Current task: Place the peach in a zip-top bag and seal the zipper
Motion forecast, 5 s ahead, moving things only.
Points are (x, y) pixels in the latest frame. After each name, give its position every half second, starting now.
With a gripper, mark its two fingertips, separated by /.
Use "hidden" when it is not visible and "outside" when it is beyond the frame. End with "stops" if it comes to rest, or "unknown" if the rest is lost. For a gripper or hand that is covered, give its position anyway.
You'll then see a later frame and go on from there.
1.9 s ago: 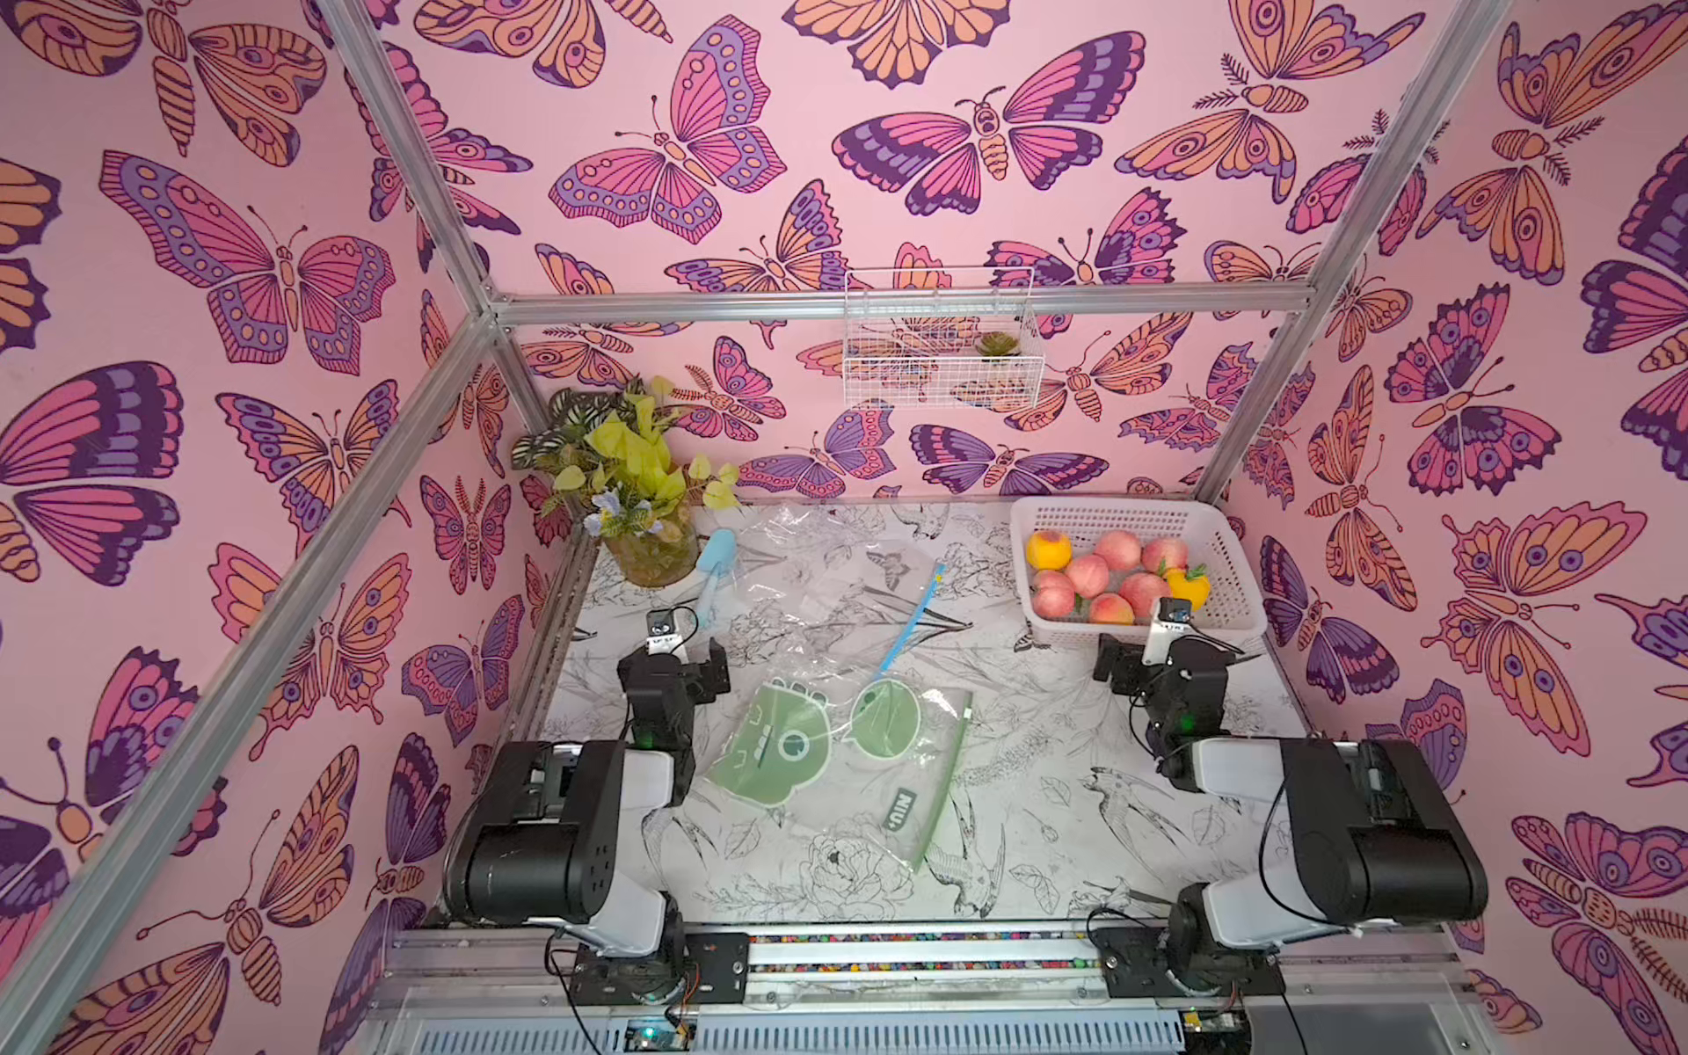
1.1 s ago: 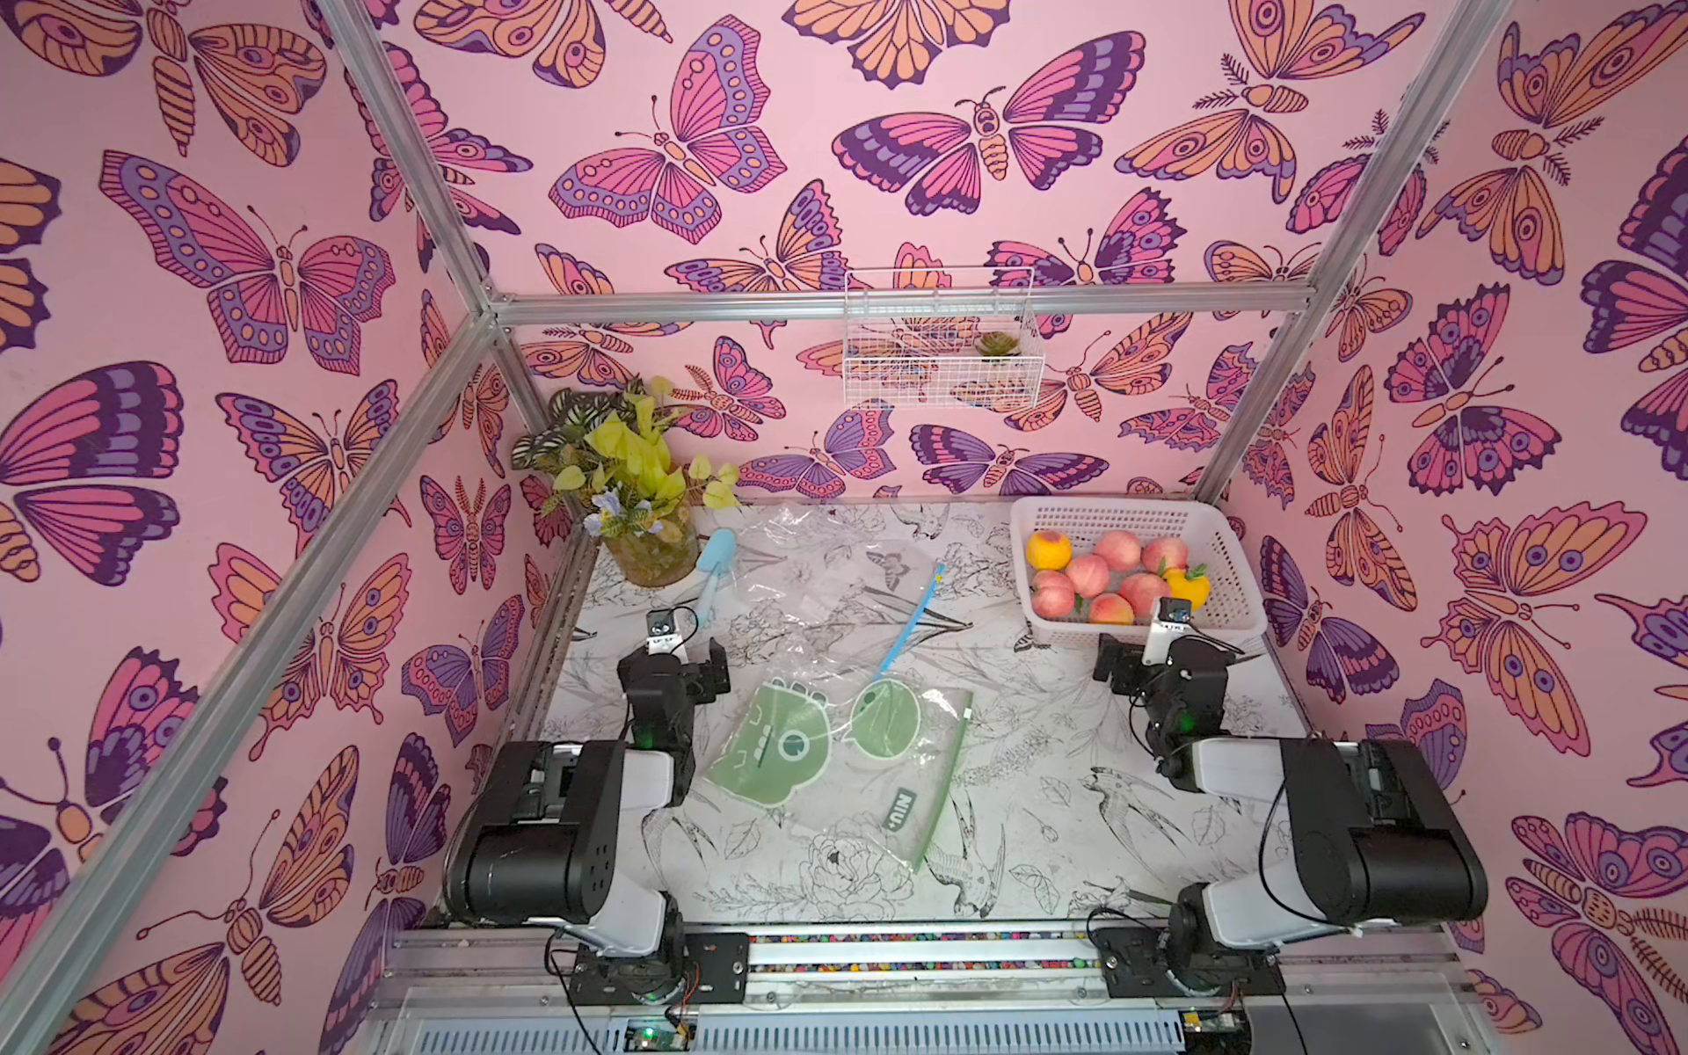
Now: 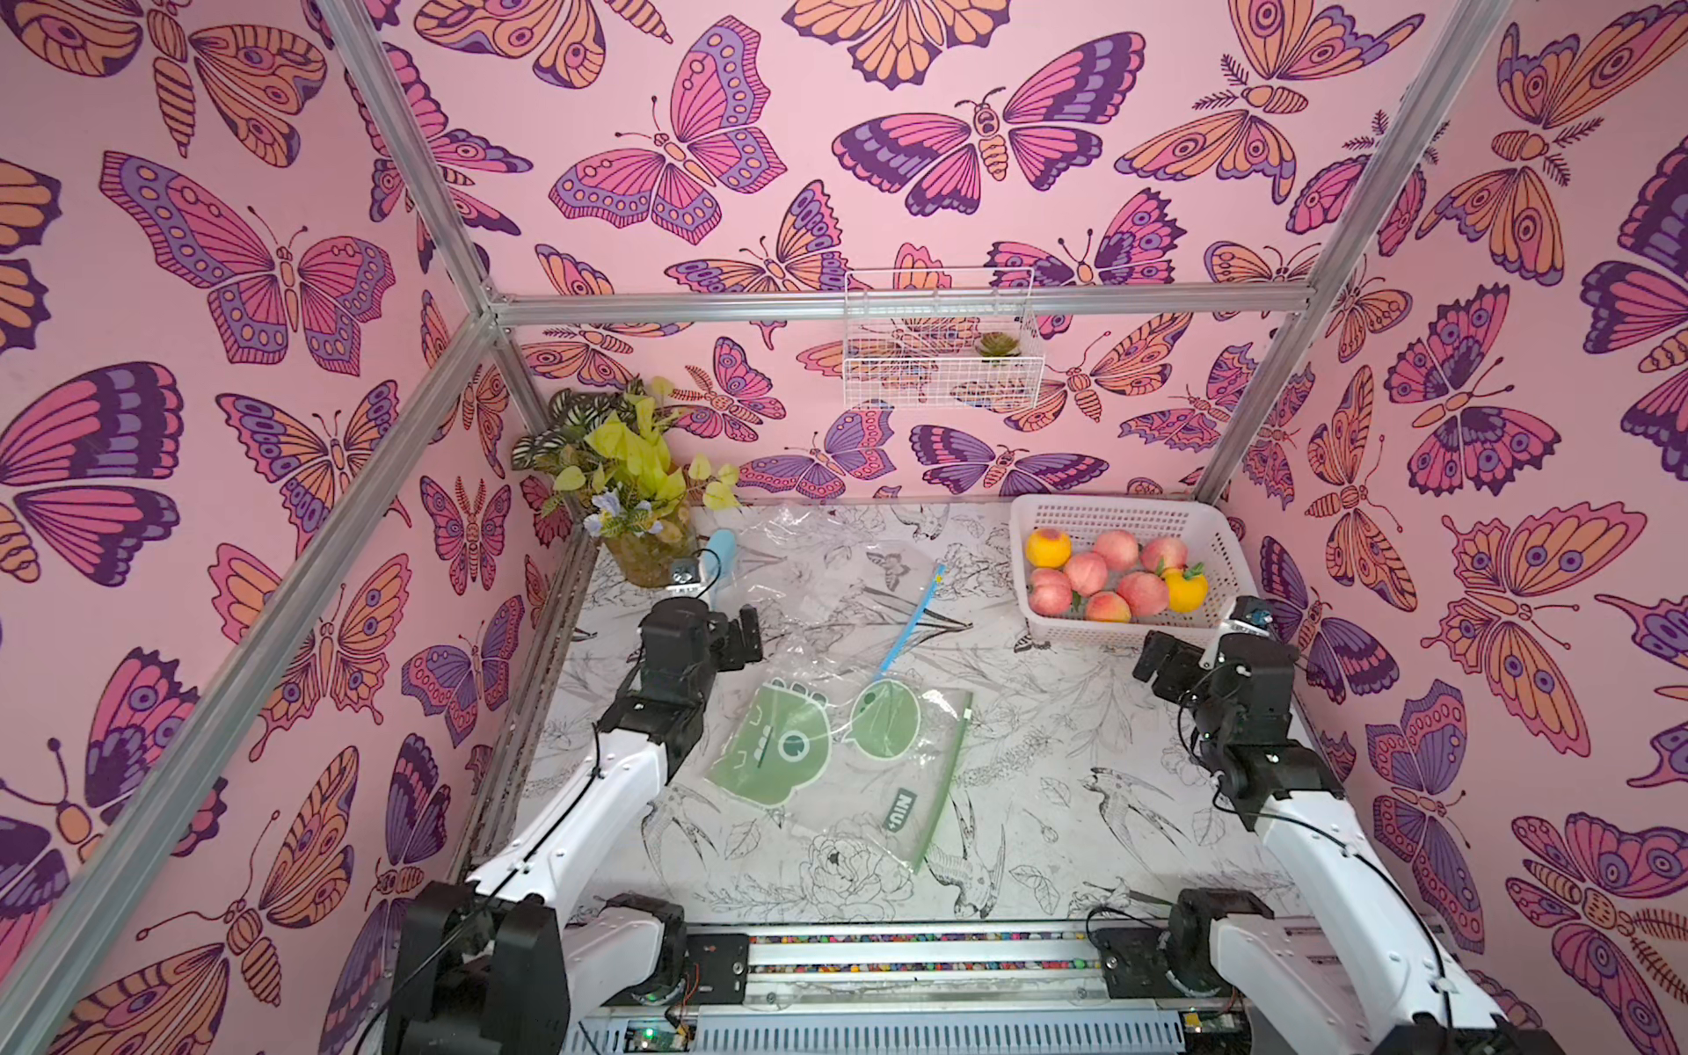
robot's left gripper: (678, 615)/(747, 609) (808, 605)/(860, 621) (874, 609)/(912, 631) (886, 620)/(914, 638) (899, 630)/(911, 637) (906, 632)/(906, 632) (907, 605)/(908, 606) (902, 576)/(902, 576) (898, 582)/(906, 585) (892, 626)/(918, 645) (889, 617)/(916, 643)
robot's right gripper: (1150, 635)/(1217, 662) (1118, 651)/(1179, 675) (1108, 654)/(1167, 676) (1103, 657)/(1160, 683) (1101, 658)/(1157, 684) (1097, 659)/(1153, 684) (1052, 658)/(1109, 672) (965, 616)/(993, 623) (940, 602)/(961, 612) (1007, 592)/(1034, 603) (1044, 609)/(1071, 622)

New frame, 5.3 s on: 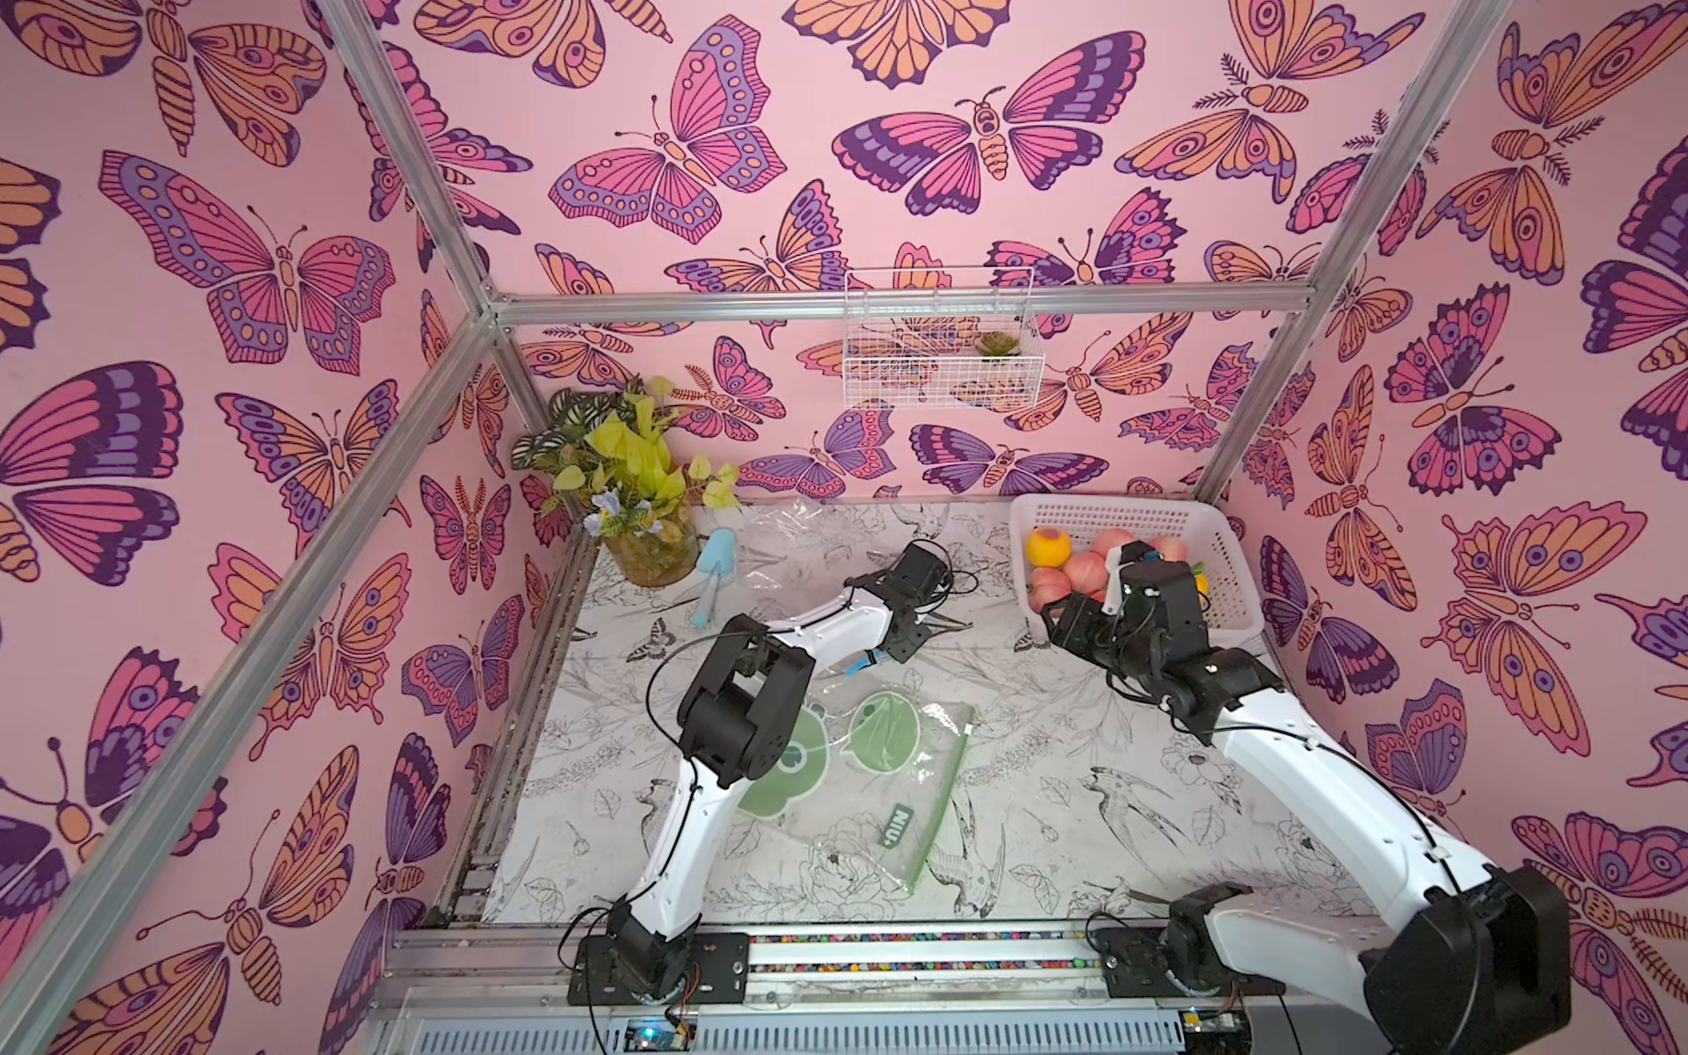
robot's left gripper: (889, 623)/(906, 640) (899, 629)/(899, 630) (902, 576)/(903, 576) (906, 587)/(906, 587) (907, 589)/(908, 589) (910, 588)/(911, 588) (918, 590)/(919, 590) (906, 584)/(912, 586) (910, 594)/(912, 594) (892, 563)/(892, 563) (911, 570)/(912, 571)
robot's right gripper: (1043, 610)/(1071, 623) (1029, 614)/(1056, 628) (964, 602)/(987, 613) (930, 583)/(943, 593) (924, 573)/(935, 582) (922, 573)/(931, 580) (922, 576)/(924, 577) (926, 575)/(927, 576) (924, 580)/(925, 581) (947, 591)/(952, 593) (912, 582)/(934, 590)

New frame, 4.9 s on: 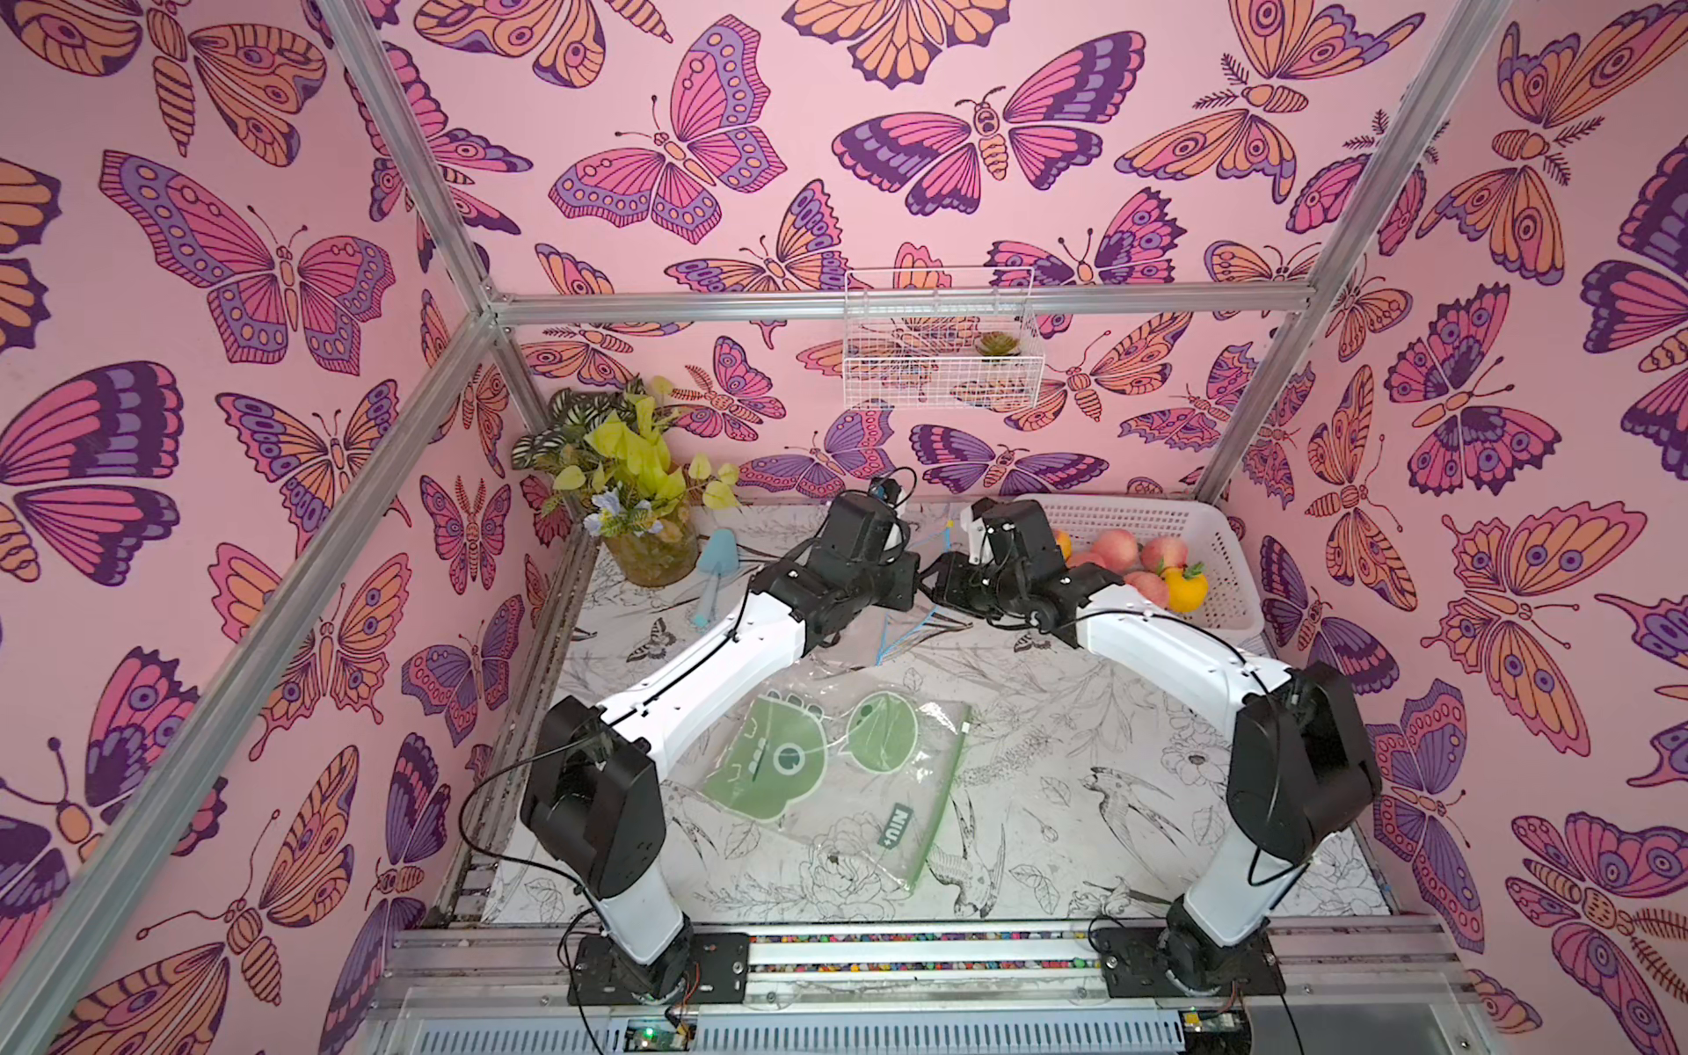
pink peach: hidden hidden hidden hidden hidden (1052, 596) (1052, 596) (1052, 596) (1059, 587) (1048, 564) (995, 555)
robot's left gripper: (906, 567)/(906, 567) (914, 567)/(914, 567) (875, 547)/(876, 547) (898, 557)/(899, 557) (906, 576)/(907, 576) (914, 582)/(915, 582) (918, 584)/(919, 584) (919, 584)/(920, 584) (920, 585)/(920, 585) (916, 578)/(917, 578) (924, 567)/(924, 567)
robot's right gripper: (915, 581)/(934, 588) (923, 580)/(946, 585) (961, 589)/(981, 592) (935, 597)/(956, 600) (976, 560)/(1000, 569) (1061, 561)/(1090, 572) (1045, 568)/(1086, 580) (1032, 579)/(1075, 592) (1035, 580)/(1067, 594) (1053, 547)/(1082, 565) (981, 547)/(1002, 558)

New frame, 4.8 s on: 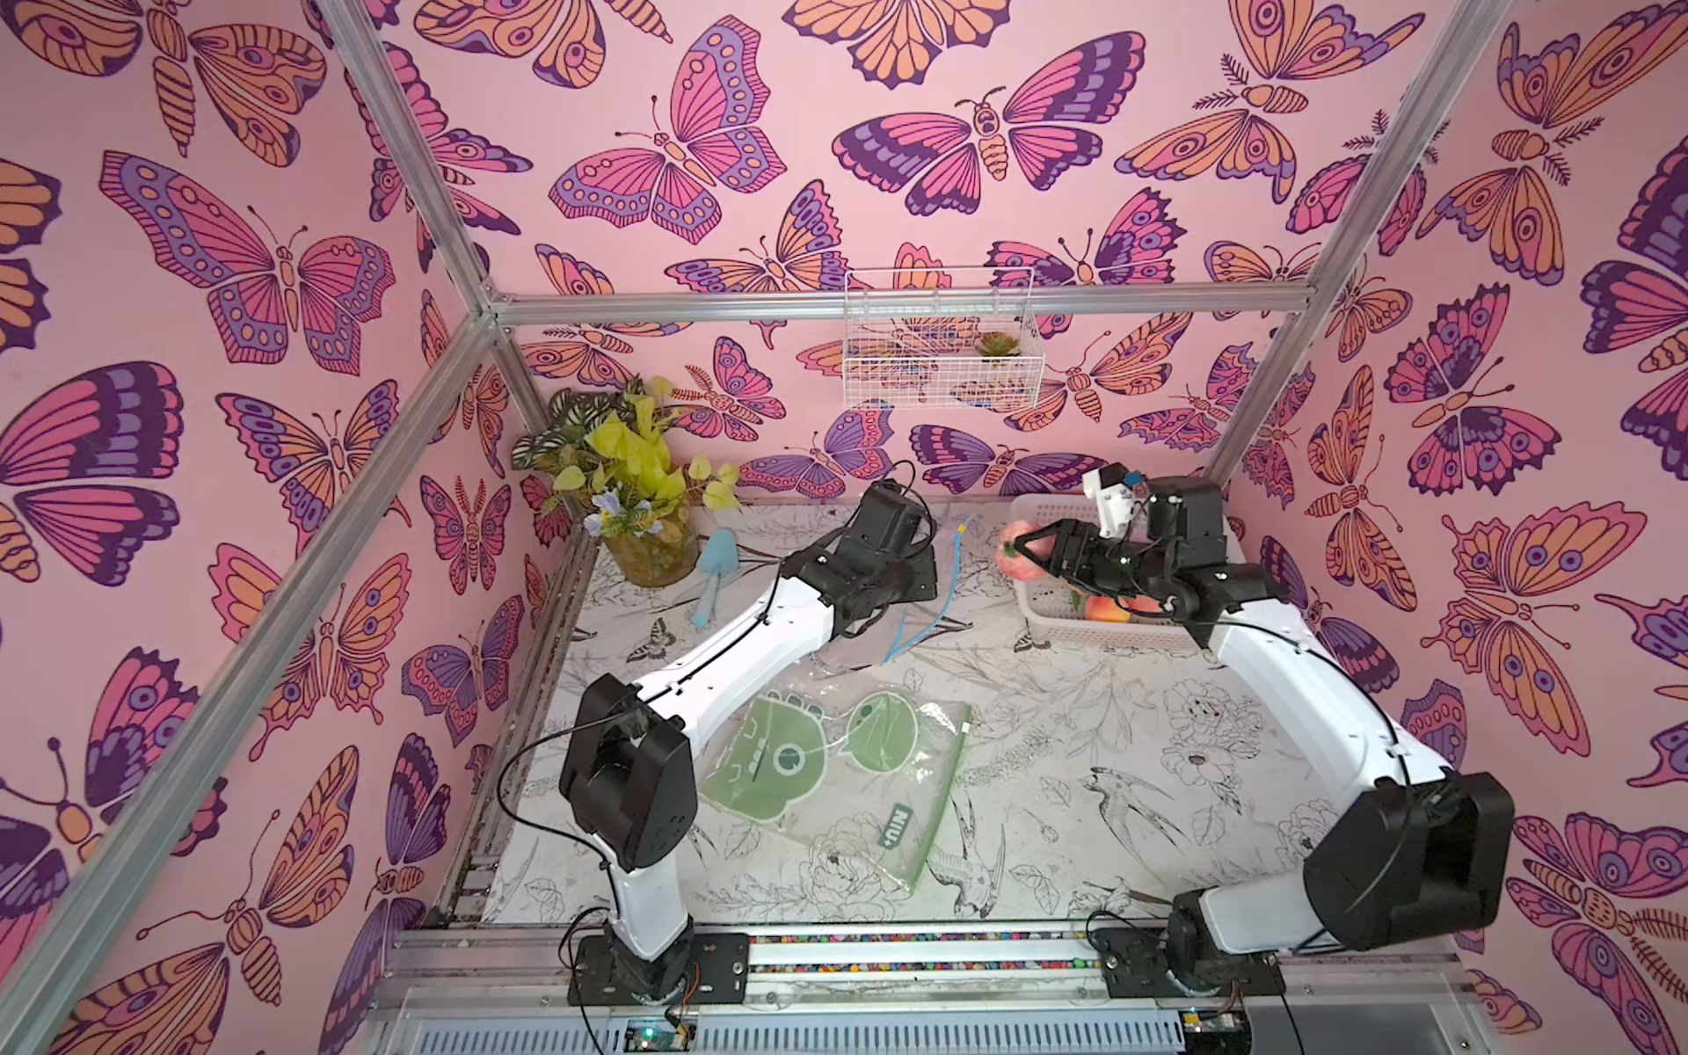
pink peach: (1018, 551) (960, 562) (957, 593) (960, 608) (905, 612) (884, 608) (871, 608) stops
orange-red peach: (1108, 609) hidden hidden hidden hidden (1108, 609) (1108, 609) (1108, 609) (1108, 605) (1111, 586) (1086, 563)
robot's left gripper: (920, 571)/(921, 571) (927, 565)/(928, 565) (935, 568)/(936, 568) (947, 564)/(948, 564) (934, 553)/(935, 553) (908, 537)/(909, 537) (908, 547)/(909, 547) stops
robot's right gripper: (1018, 542)/(1041, 556) (951, 557)/(972, 568) (948, 577)/(975, 589) (939, 582)/(979, 592) (955, 554)/(1000, 562) (1059, 555)/(1109, 573) (1082, 581)/(1130, 594) (1086, 598)/(1138, 608) (1083, 608)/(1133, 618) (1086, 603)/(1128, 617) (1079, 547)/(1109, 567)

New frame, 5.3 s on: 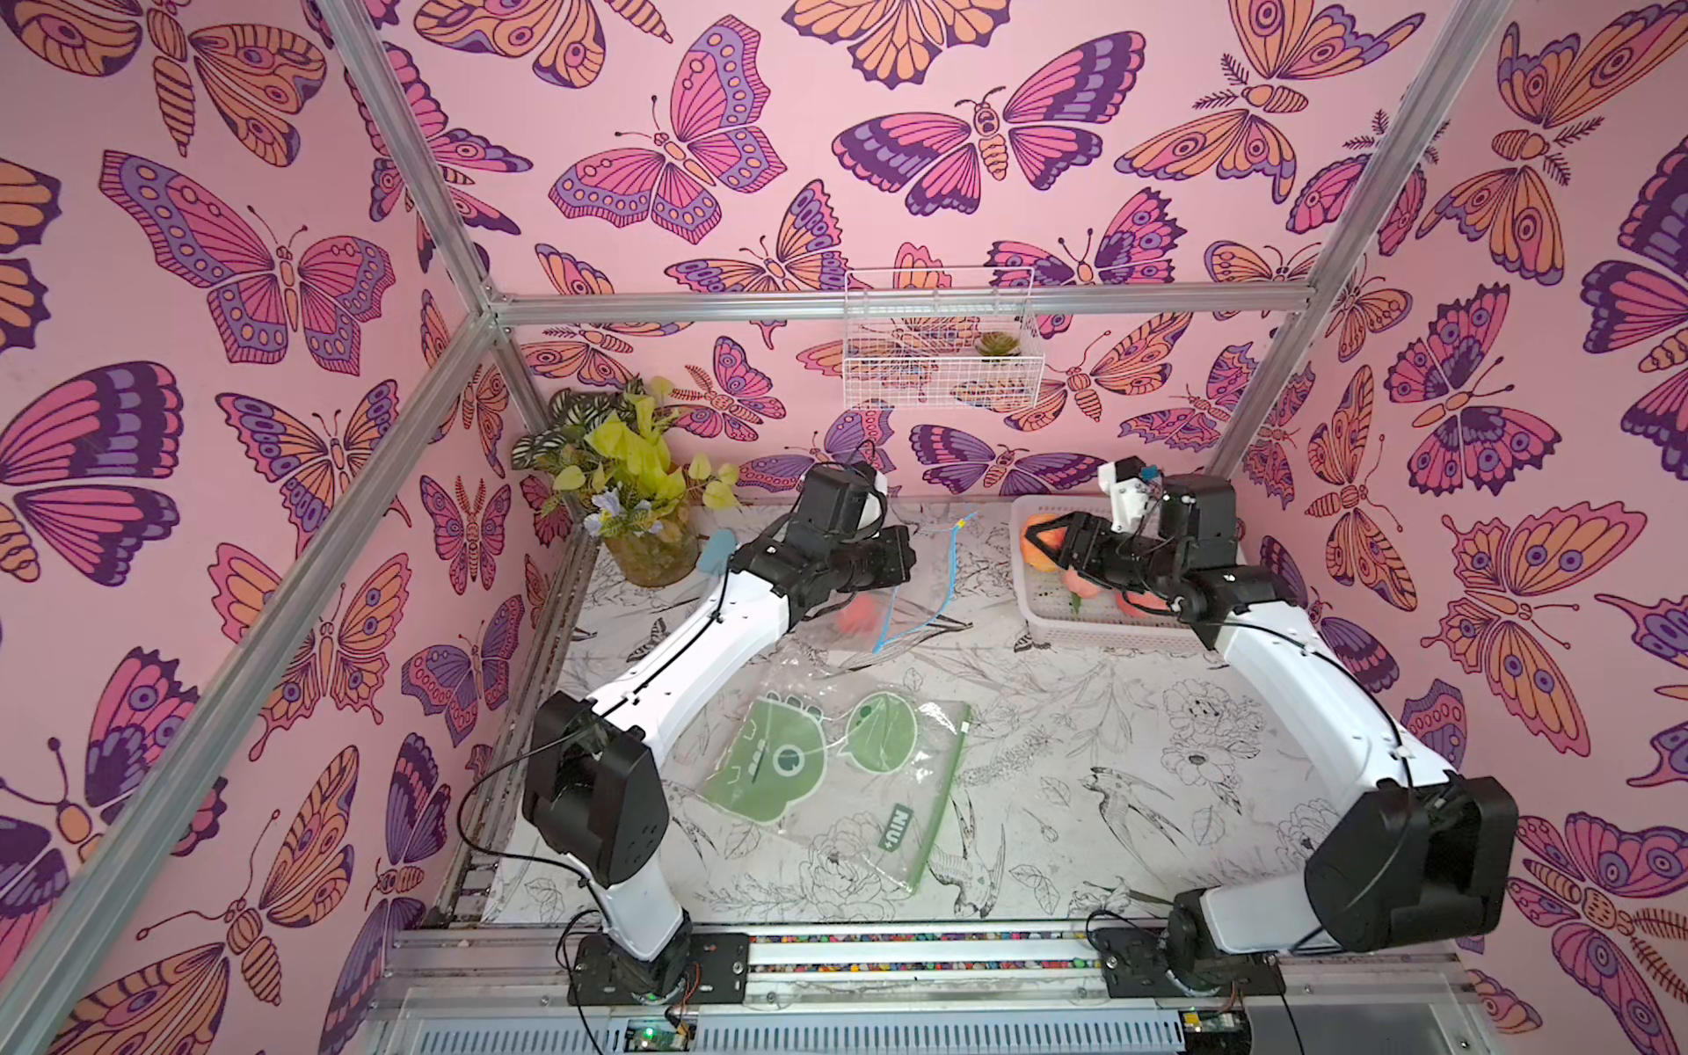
orange-red peach: (1045, 546) (957, 557) (944, 572) (944, 586) (864, 640) (853, 641) stops
robot's right gripper: (1029, 532)/(1054, 546) (942, 555)/(963, 561) (935, 565)/(962, 573) (929, 571)/(969, 577) (946, 564)/(991, 569) (1042, 551)/(1097, 565) (1085, 567)/(1135, 585) (1077, 560)/(1120, 578) (1067, 564)/(1107, 581) (1068, 569)/(1102, 586) (1091, 540)/(1123, 561)

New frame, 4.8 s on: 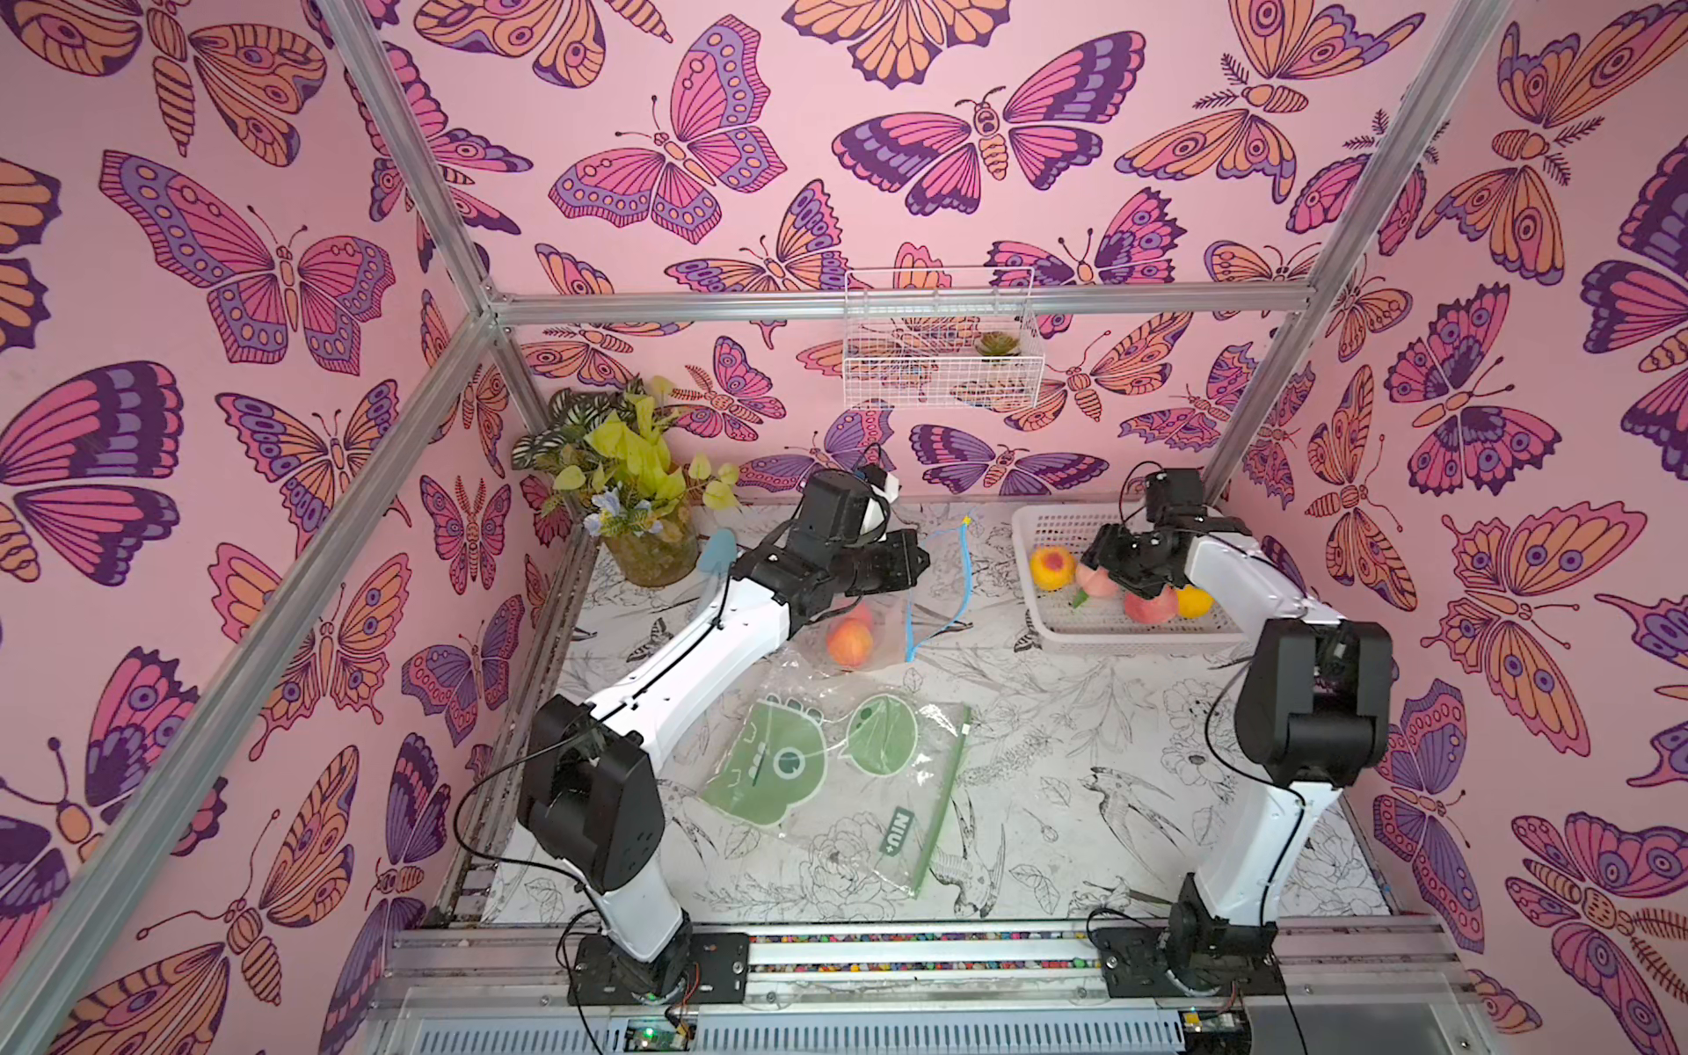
pink peach: (1094, 578) (1100, 564) (1037, 562) (989, 574) (964, 583) (932, 604) (896, 629) stops
robot's right gripper: (1083, 558)/(1116, 578) (1092, 540)/(1122, 561) (1026, 542)/(1052, 554) (949, 557)/(974, 562) (946, 567)/(977, 574) (945, 568)/(985, 576) (950, 559)/(992, 567) (1018, 560)/(1070, 574) (1050, 572)/(1101, 590) (1045, 554)/(1091, 575) (1035, 561)/(1081, 582)

